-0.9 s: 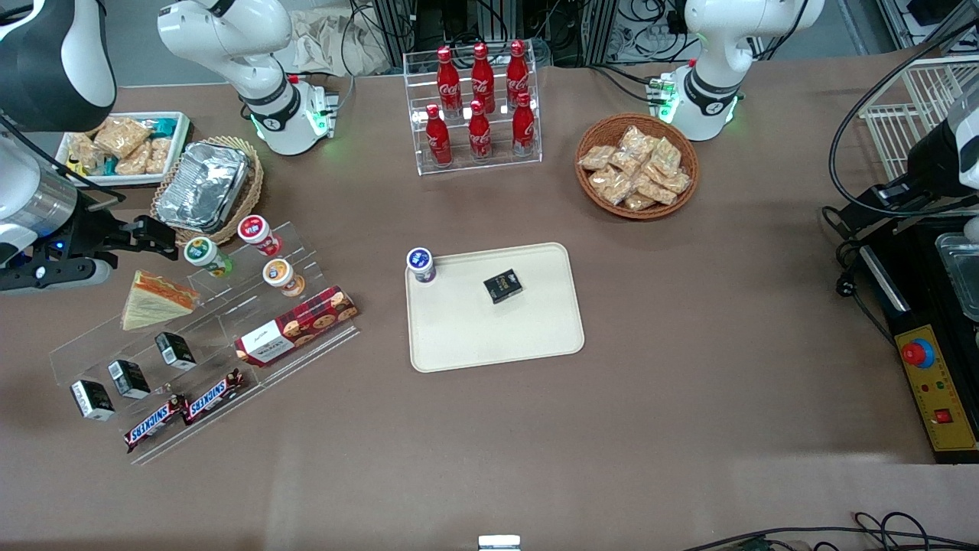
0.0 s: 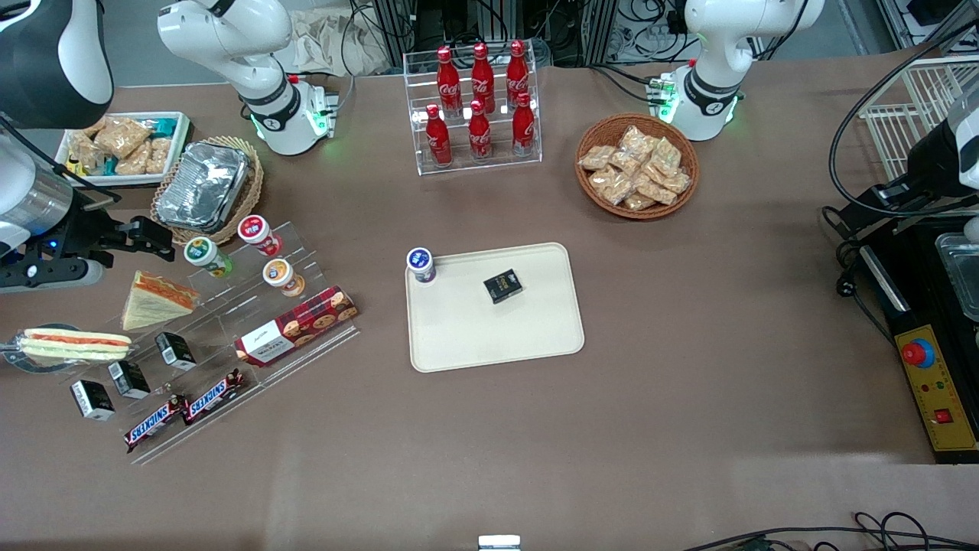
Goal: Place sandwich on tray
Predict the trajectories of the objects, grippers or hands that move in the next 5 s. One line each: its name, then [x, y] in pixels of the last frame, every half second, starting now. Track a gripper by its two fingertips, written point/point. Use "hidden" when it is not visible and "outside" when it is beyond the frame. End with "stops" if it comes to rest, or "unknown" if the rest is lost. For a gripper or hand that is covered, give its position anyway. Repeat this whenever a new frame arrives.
gripper: [115, 261]/[170, 255] [107, 259]/[162, 260] [97, 254]/[147, 267] [83, 248]/[122, 276] [55, 254]/[74, 295] [45, 272]/[47, 318] [55, 286]/[53, 331] [47, 295]/[41, 340] [47, 302]/[38, 345] [52, 311]/[41, 354] [53, 328]/[49, 351]

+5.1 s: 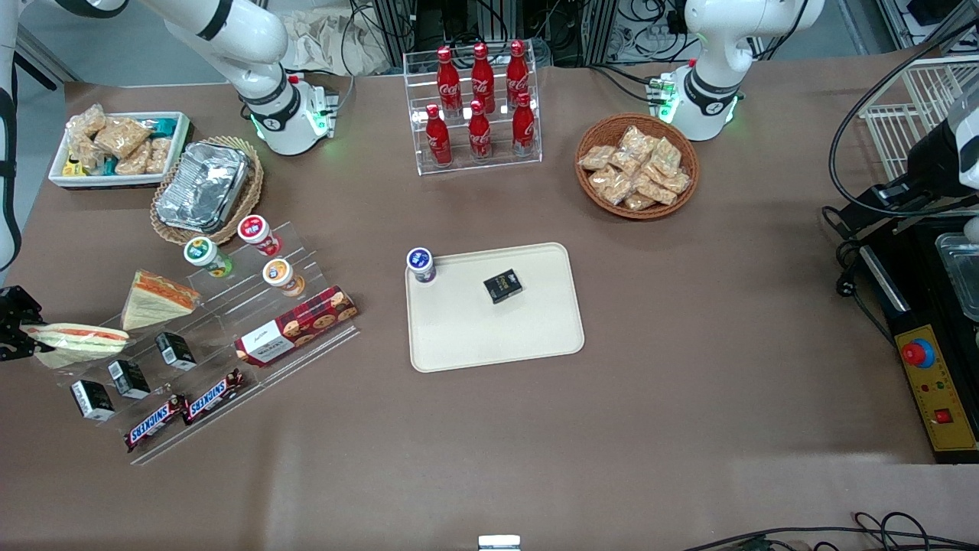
white-bread sandwich with red and green filling: [73, 343] [52, 339] [59, 334] [147, 324] [249, 313] [391, 308] [466, 304] [481, 314] [488, 325] stops
gripper: [52, 331]/[49, 349] [12, 349]/[10, 359] [11, 333]/[11, 342] [95, 330]/[101, 334] [226, 317]/[235, 315] [385, 293]/[393, 288] [461, 298]/[466, 292] [492, 306]/[495, 301] [491, 322]/[494, 316] [488, 325]/[496, 314] [444, 340]/[481, 312]

